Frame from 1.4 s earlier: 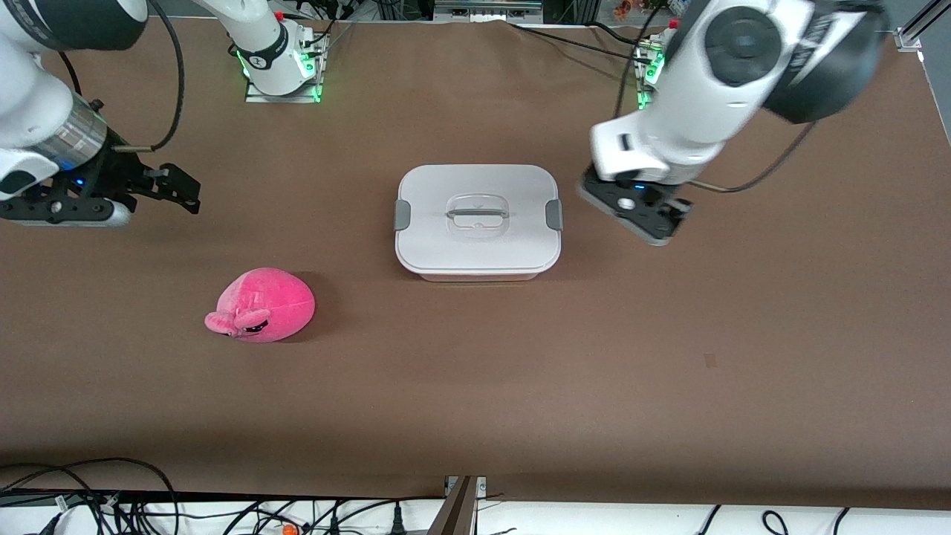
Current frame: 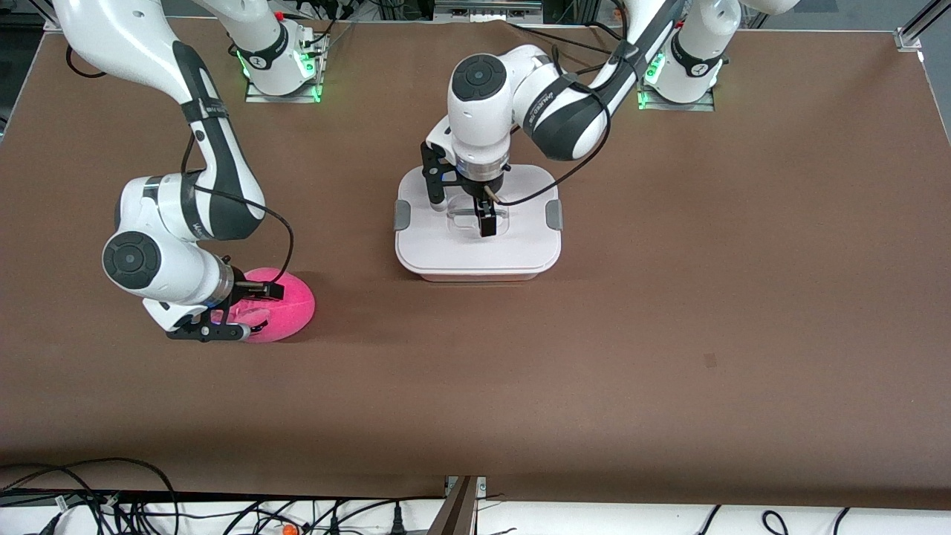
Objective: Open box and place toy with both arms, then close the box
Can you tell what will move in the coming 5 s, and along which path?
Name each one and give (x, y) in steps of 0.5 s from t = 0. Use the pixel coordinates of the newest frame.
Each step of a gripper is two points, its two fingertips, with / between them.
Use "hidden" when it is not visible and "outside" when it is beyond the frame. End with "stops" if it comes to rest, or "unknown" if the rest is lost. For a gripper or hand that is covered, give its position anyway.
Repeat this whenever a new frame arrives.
white box lid with handle: (478, 218) (478, 218) (478, 220) (488, 221) (512, 219) (642, 241) (767, 263) (809, 263) stops
pink plush toy: (263, 305) (263, 305) (257, 307) (253, 308) (269, 305) (341, 275) (415, 241) (448, 230) (447, 227) (443, 217) (455, 229)
robot's left gripper: (478, 195)/(486, 233) (477, 197)/(484, 233) (479, 210)/(481, 225) (480, 212)/(480, 215) (506, 205)/(507, 208) (635, 230)/(636, 234) (789, 253)/(790, 257) (820, 256)/(821, 260) stops
robot's right gripper: (228, 294)/(273, 295) (240, 298)/(268, 298) (243, 303)/(247, 303) (226, 300)/(230, 299) (241, 299)/(245, 296) (301, 274)/(303, 270) (426, 203)/(426, 199) (451, 209)/(451, 205) (450, 202)/(450, 199) (442, 196)/(442, 193) (455, 220)/(456, 215)

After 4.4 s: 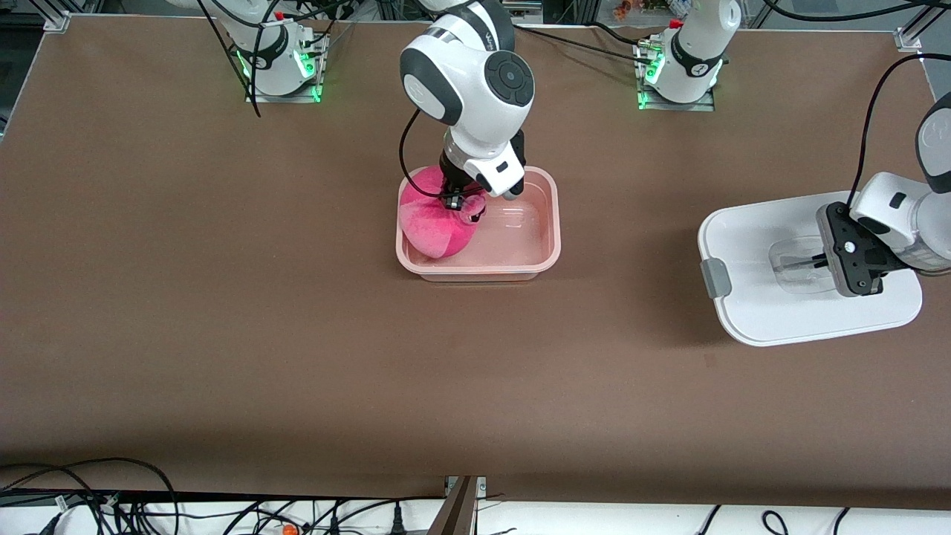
white box lid with handle: (810, 269) (807, 269) (804, 269) (790, 271) (746, 269) (668, 256) (564, 237) (490, 219) (481, 220) stops
pink plush toy: (440, 214) (452, 226) (466, 231) (483, 230) (492, 229) (492, 229) (492, 229) hidden hidden hidden hidden
robot's left gripper: (821, 261)/(822, 265) (817, 262)/(819, 266) (814, 262)/(815, 266) (807, 262)/(808, 266) (760, 263)/(761, 267) (683, 250)/(683, 254) (567, 226)/(567, 230) (487, 206)/(487, 210) (482, 210)/(482, 213) stops
robot's right gripper: (442, 196)/(442, 193) (452, 211)/(452, 208) (464, 238)/(466, 214) (481, 253)/(493, 217) (348, 289)/(386, 251) (213, 246)/(271, 226) (151, 194)/(212, 186) (138, 192)/(199, 186) (130, 194)/(193, 188) (135, 195)/(197, 189) (136, 199)/(198, 192)

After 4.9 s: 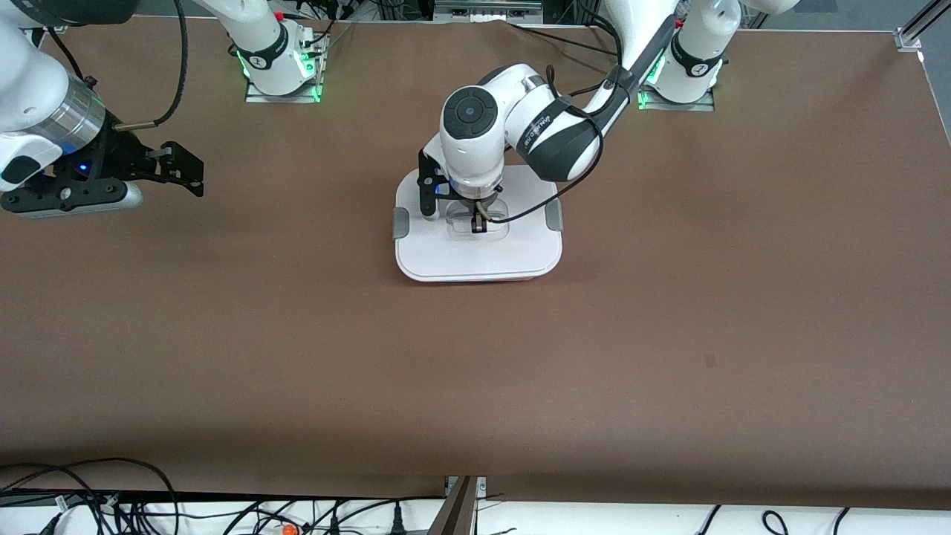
robot's left gripper: (479, 215)/(479, 218) (480, 217)/(480, 220) (481, 215)/(481, 218) (481, 214)/(481, 217) (481, 214)/(480, 217) (483, 208)/(483, 225) (496, 202)/(499, 245) (591, 262)/(615, 309) (681, 296)/(722, 341) (813, 285)/(880, 323) (837, 240)/(904, 255)

